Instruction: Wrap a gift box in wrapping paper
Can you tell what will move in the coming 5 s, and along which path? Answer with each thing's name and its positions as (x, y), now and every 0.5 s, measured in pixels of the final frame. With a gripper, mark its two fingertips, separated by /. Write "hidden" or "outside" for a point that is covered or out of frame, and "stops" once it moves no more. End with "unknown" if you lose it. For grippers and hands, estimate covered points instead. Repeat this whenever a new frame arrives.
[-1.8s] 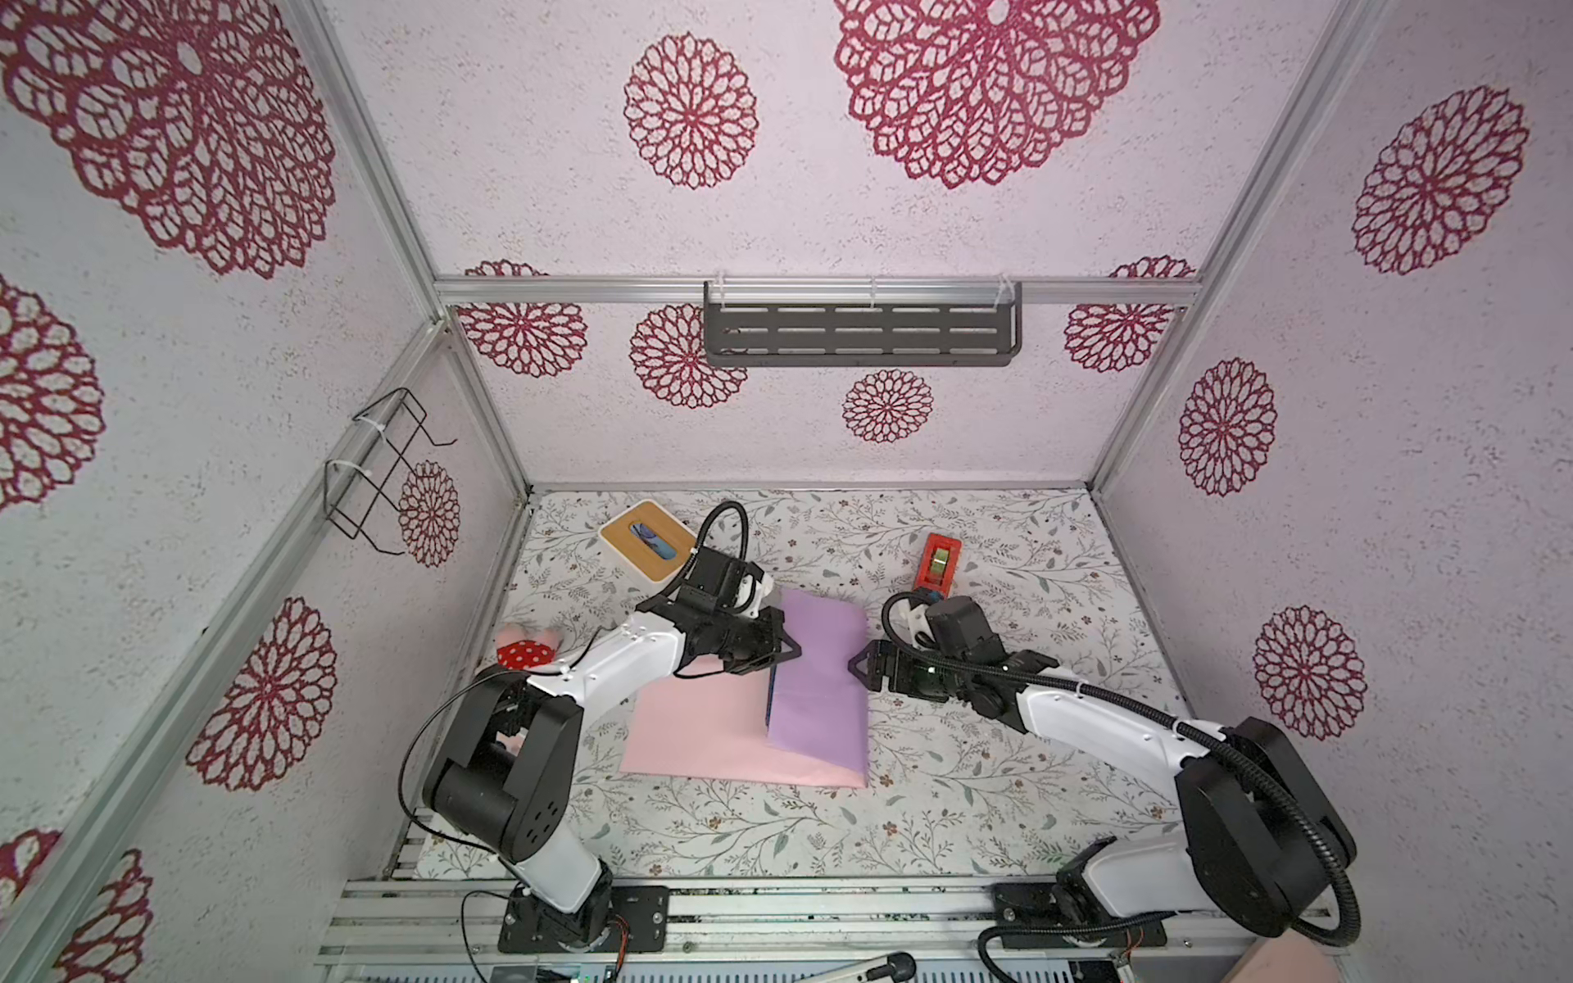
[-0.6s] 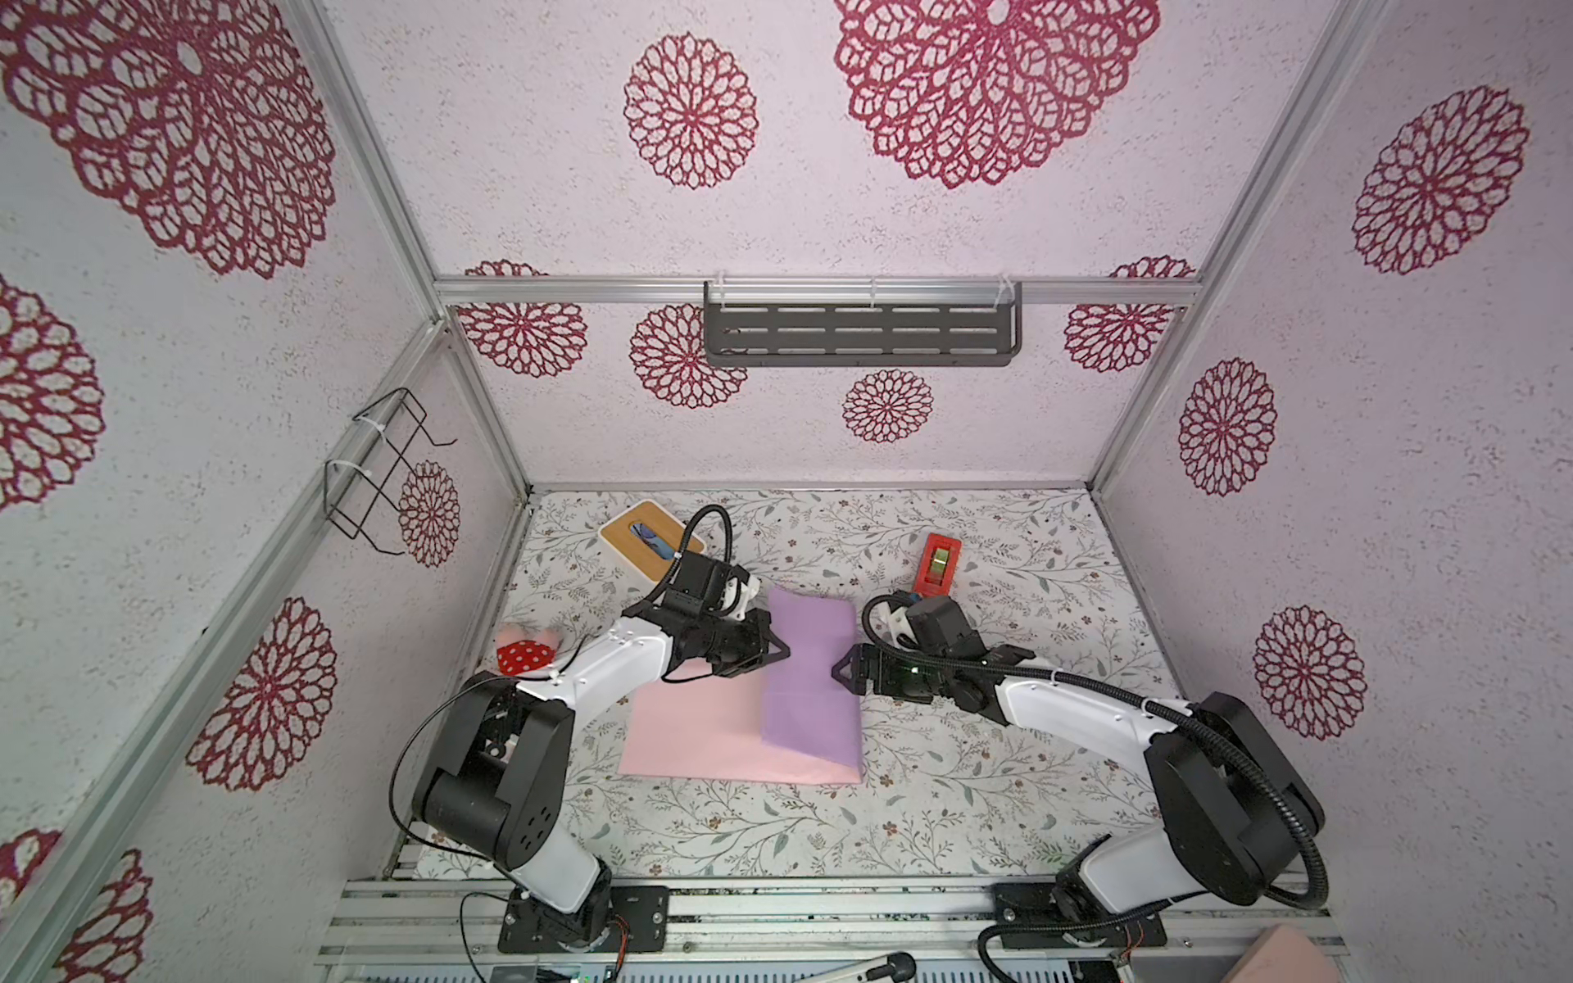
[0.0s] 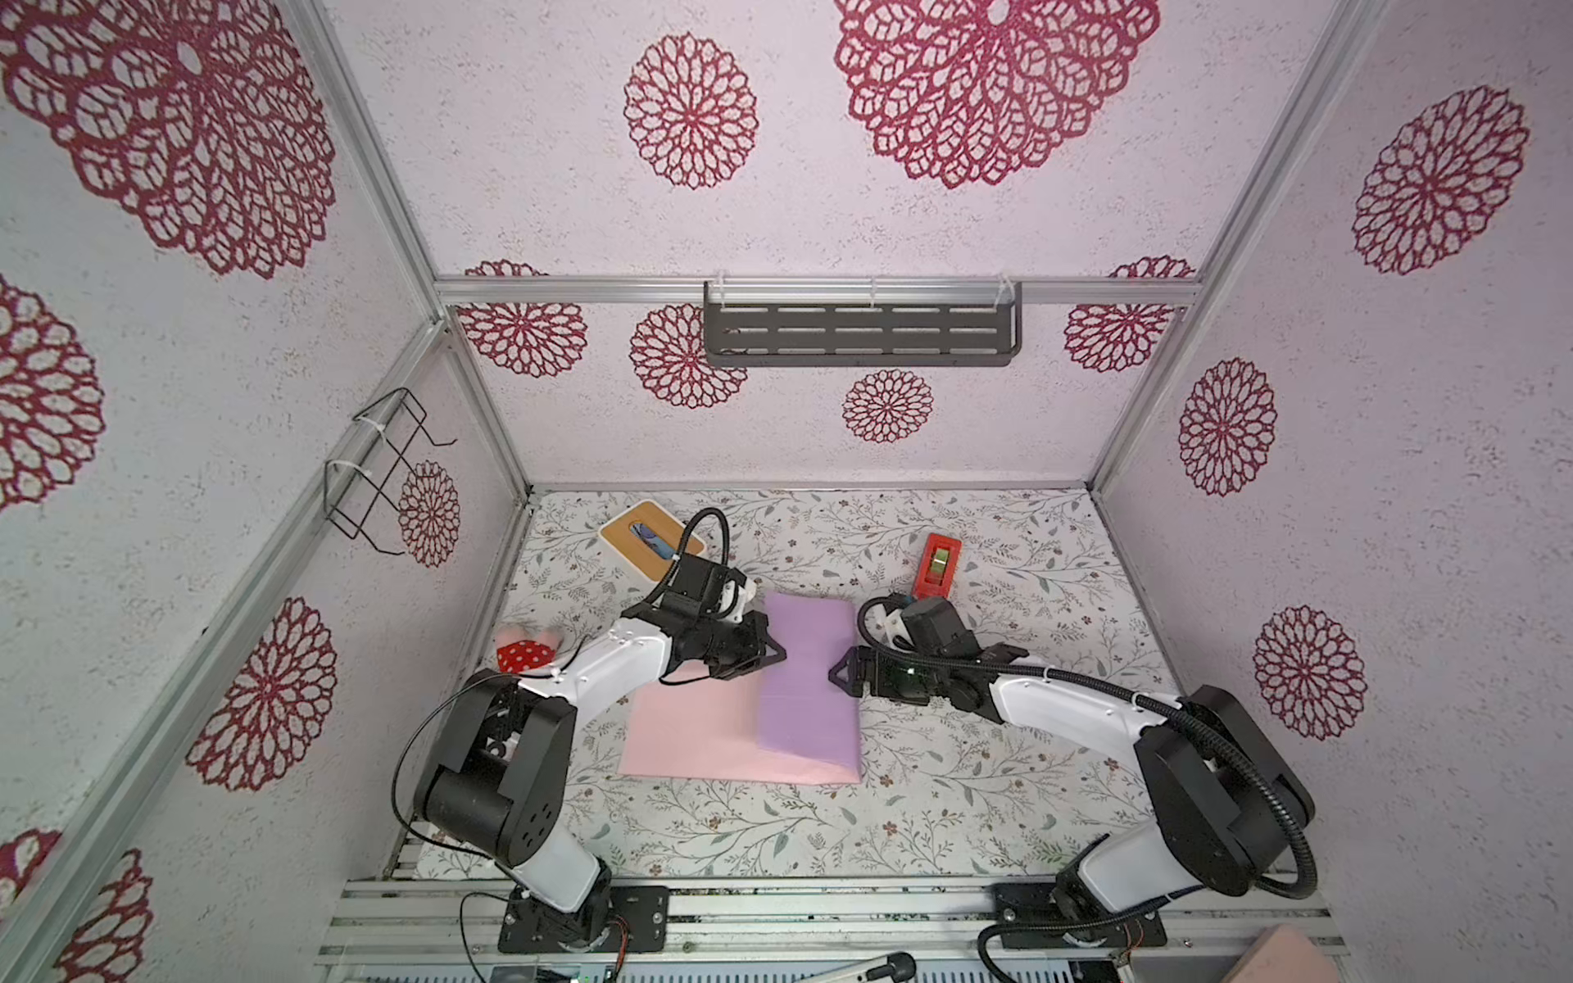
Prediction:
purple and pink wrapping paper: (752, 700) (750, 700) (750, 700) (750, 700) (760, 700) (772, 700) (784, 700) stops
robot's left gripper: (783, 655)/(783, 654) (777, 659)/(782, 656) (750, 660)/(787, 645) (764, 687)/(794, 672) (788, 687)/(806, 678) (800, 686)/(815, 679) (801, 685)/(815, 679) (801, 685)/(814, 679) (801, 685)/(814, 679) (774, 689)/(810, 674) (659, 738)/(703, 706)
robot's right gripper: (831, 676)/(876, 683) (829, 682)/(875, 689) (828, 682)/(873, 690) (827, 682)/(872, 690) (831, 678)/(875, 686) (849, 674)/(896, 683) (866, 655)/(912, 665) (864, 665)/(906, 675) stops

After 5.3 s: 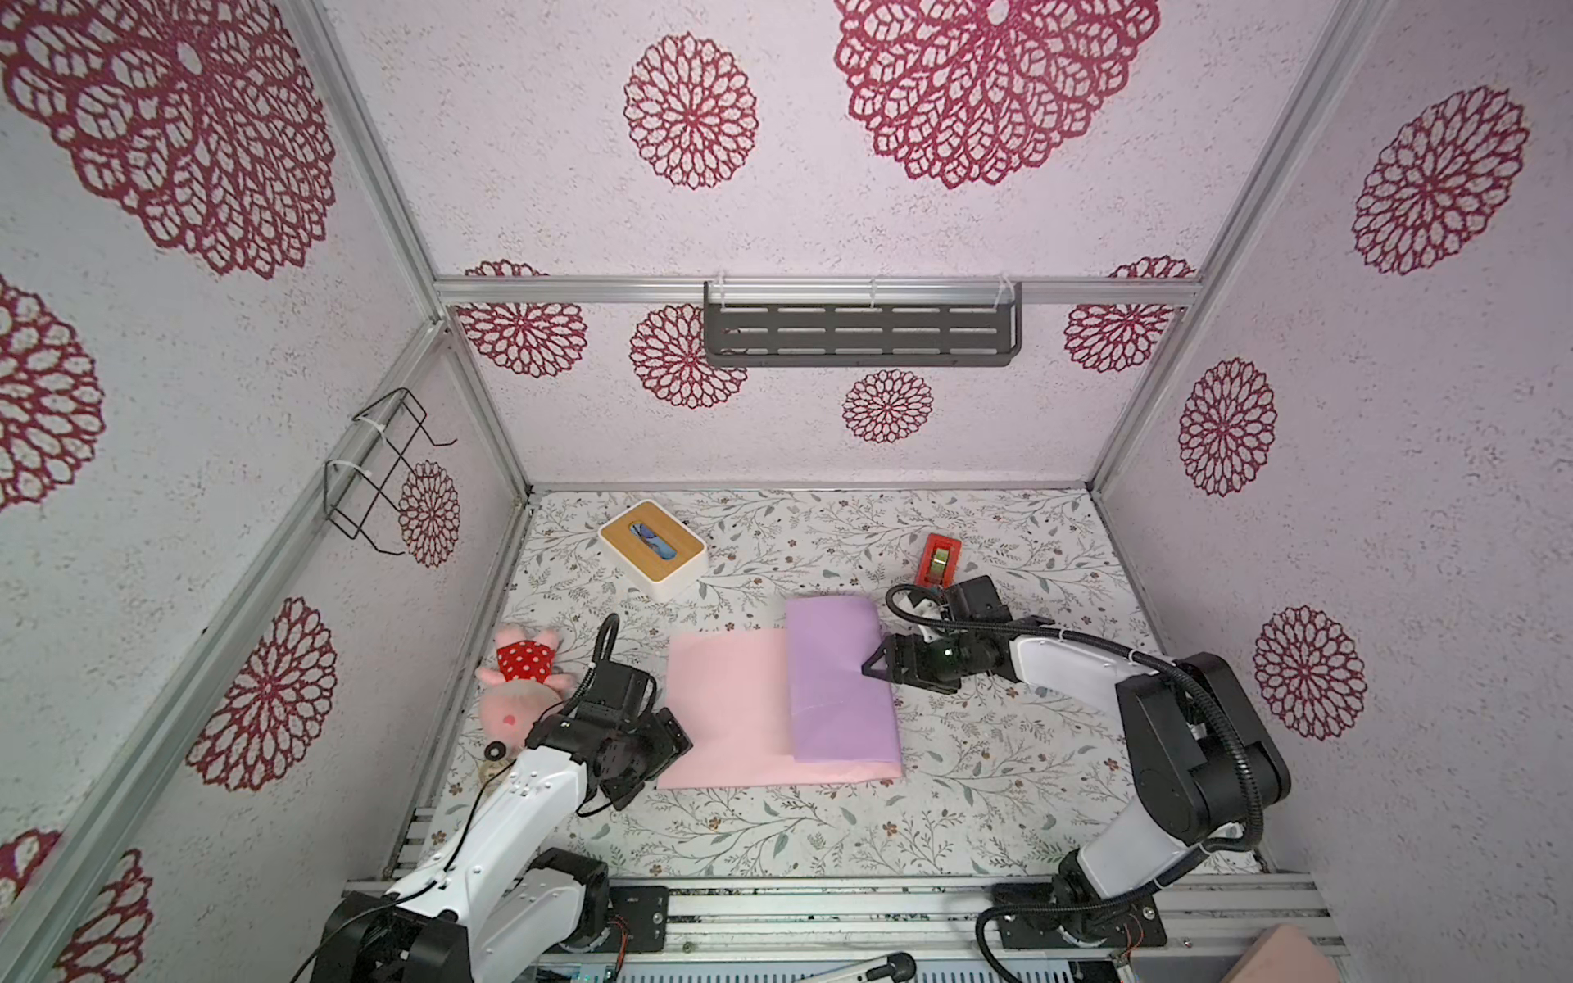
robot's left gripper: (644, 781)/(686, 742) (668, 779)/(705, 744) (675, 761)/(711, 731) (682, 724)/(720, 702) (683, 711)/(711, 686) (685, 692)/(698, 680) (683, 684)/(687, 681) (688, 692)/(694, 687) (689, 702)/(698, 696) (691, 694)/(694, 692) (726, 670)/(727, 670)

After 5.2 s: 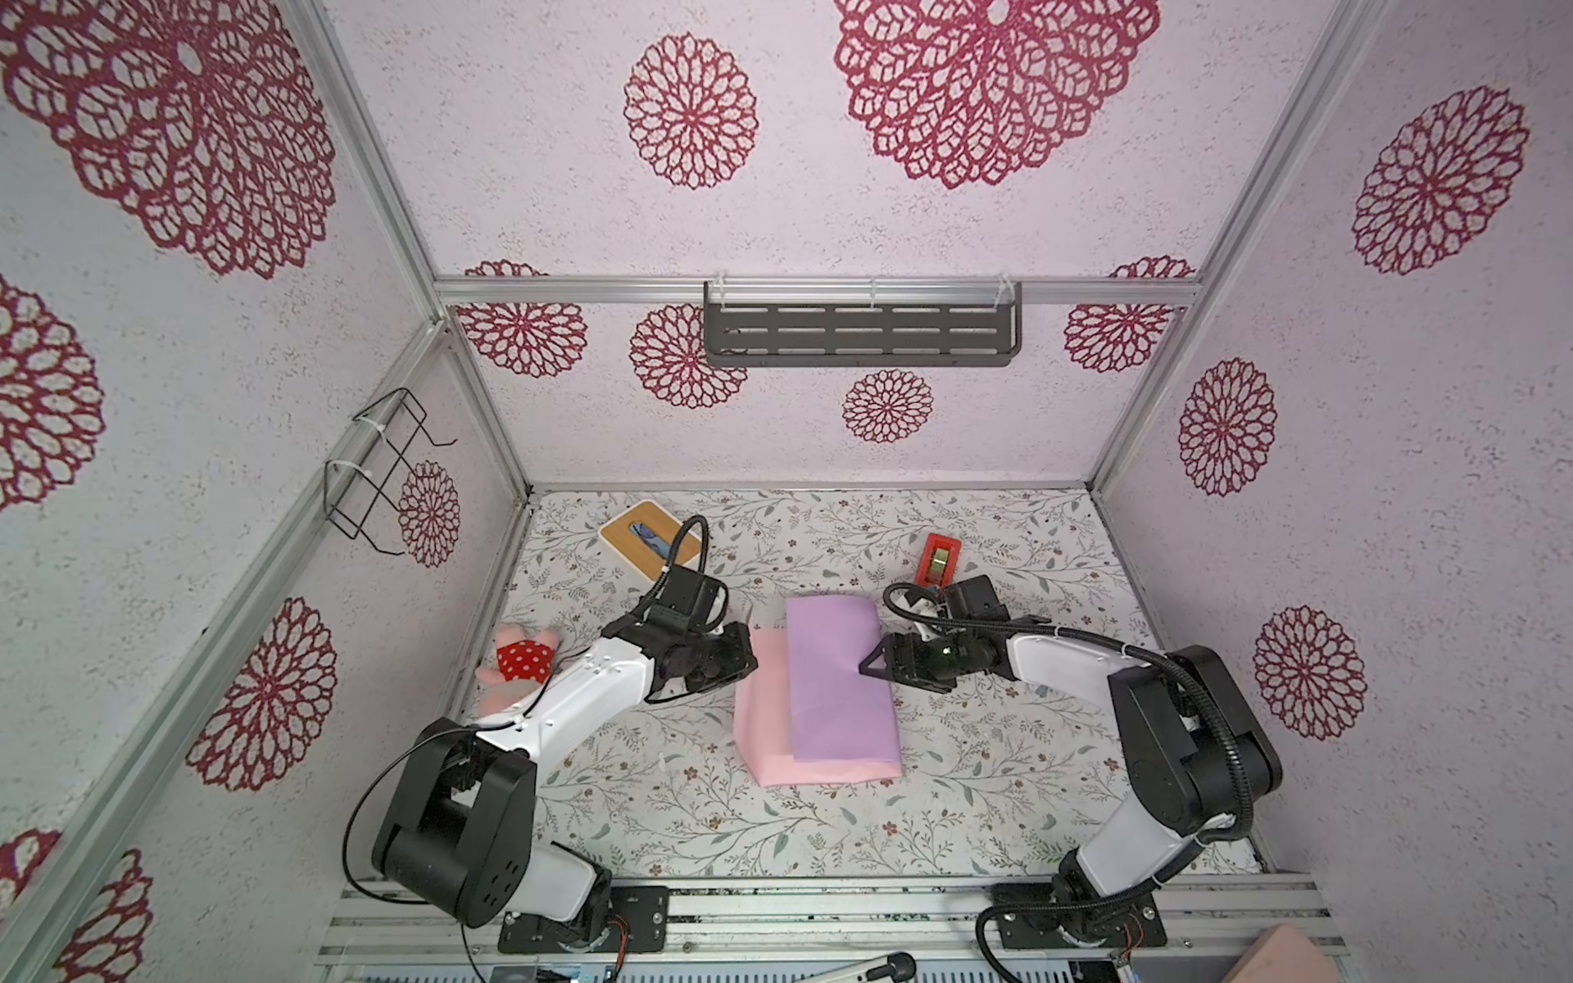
robot's left gripper: (754, 665)/(755, 664) (795, 668)/(796, 667) (813, 675)/(815, 675) (821, 679)/(822, 679) (833, 673)/(834, 672) (846, 668)/(847, 667) (854, 664)/(855, 663) stops

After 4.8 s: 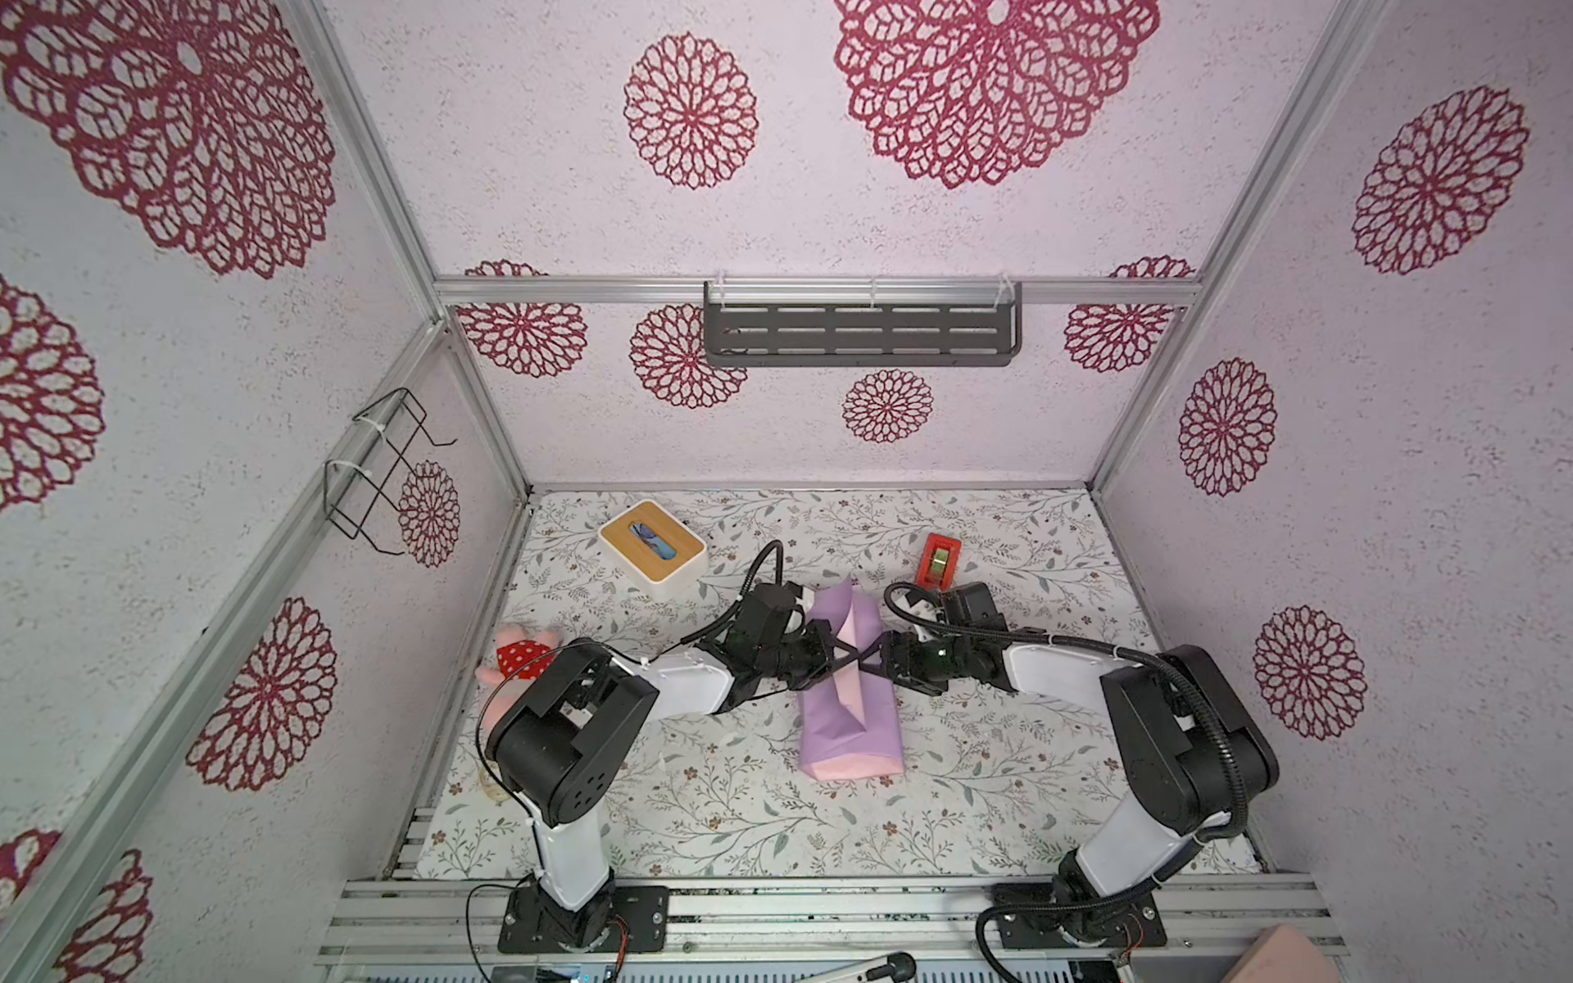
robot's left gripper: (858, 657)/(859, 656) (857, 656)/(857, 655) (856, 656)/(857, 656) (858, 657)/(859, 657) (860, 662)/(871, 656) (863, 660)/(885, 648) (864, 660)/(889, 647) (808, 646)/(845, 628) (796, 683)/(838, 668) stops
robot's right gripper: (855, 667)/(887, 680) (854, 665)/(890, 677) (855, 664)/(893, 677) (876, 661)/(917, 674) (900, 653)/(943, 667) (906, 645)/(949, 659) (881, 674)/(921, 687) (880, 679)/(911, 692) (880, 675)/(914, 689) (875, 645)/(909, 662) (878, 653)/(908, 667)

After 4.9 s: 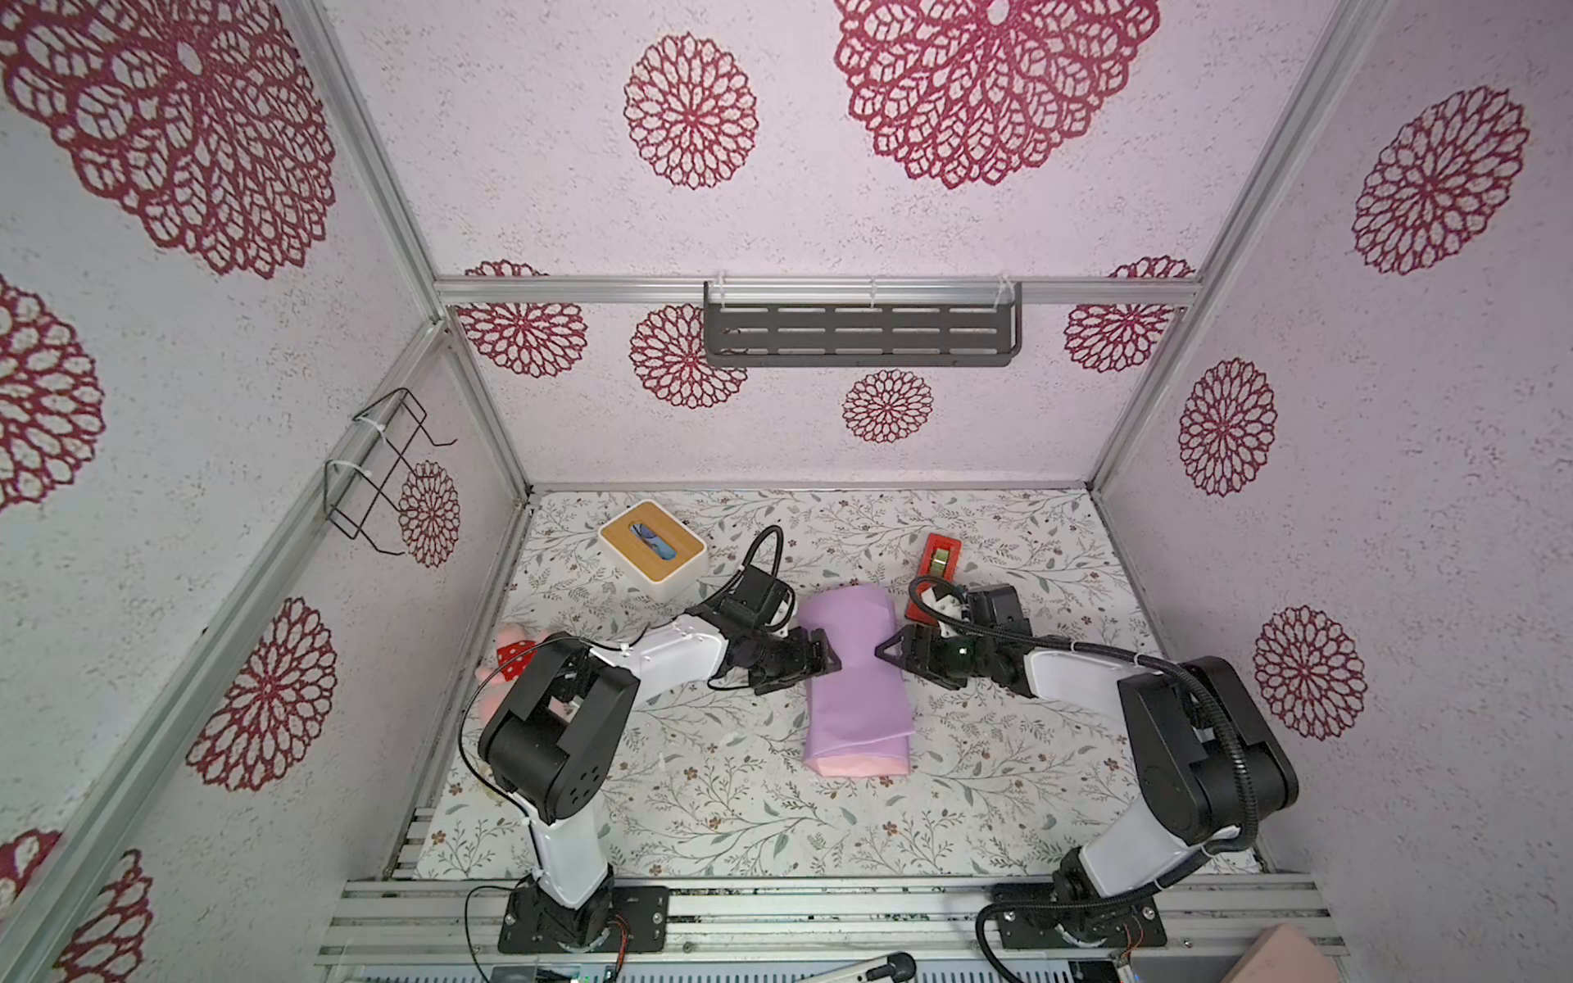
robot's left gripper: (795, 681)/(839, 666) (796, 687)/(836, 670) (806, 682)/(846, 664) (809, 665)/(847, 647) (805, 643)/(848, 626) (808, 646)/(849, 626) (816, 611)/(859, 592) (785, 679)/(831, 659) (800, 689)/(845, 674) stops
robot's right gripper: (878, 654)/(909, 668) (878, 653)/(908, 667) (878, 653)/(907, 667) (878, 653)/(907, 667) (878, 653)/(907, 667) (878, 653)/(907, 667) (878, 653)/(907, 667) (878, 653)/(907, 667) (877, 654)/(906, 667) (878, 652)/(911, 666) (925, 595)/(960, 613)

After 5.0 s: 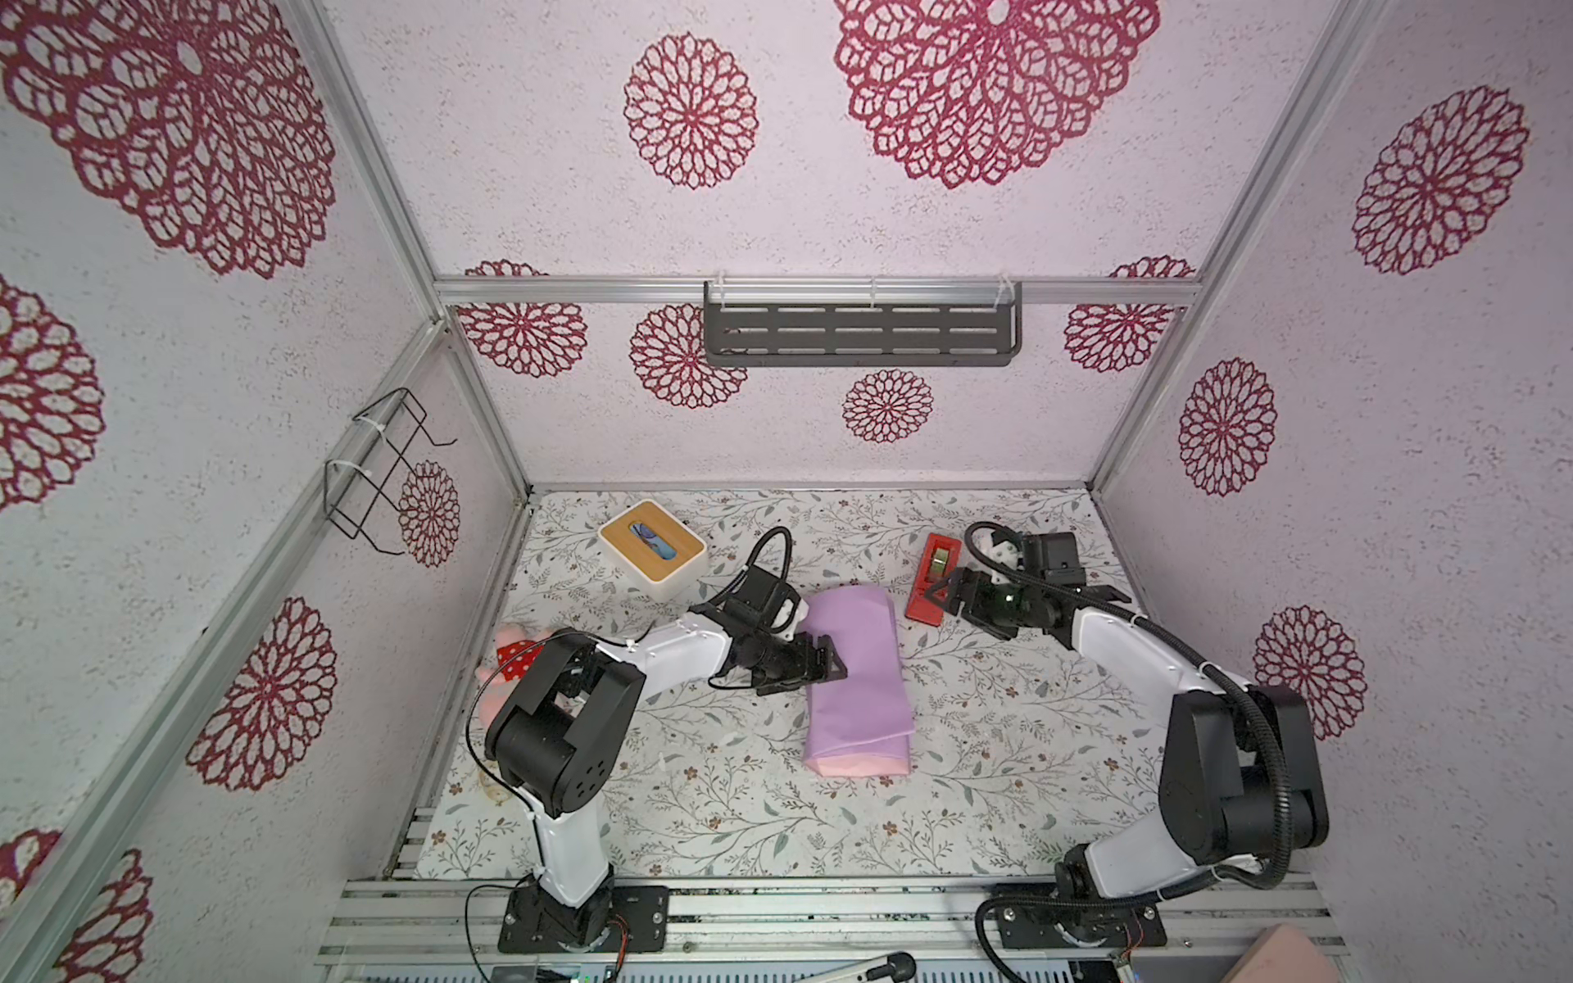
robot's right gripper: (925, 595)/(960, 613) (933, 568)/(952, 584) (927, 570)/(942, 584) (928, 578)/(935, 586) (930, 579)/(931, 581) (930, 576)/(930, 578) (929, 573)/(930, 575) (929, 578)/(929, 580) (925, 582)/(926, 584) (919, 604)/(919, 606) (921, 609)/(921, 611)

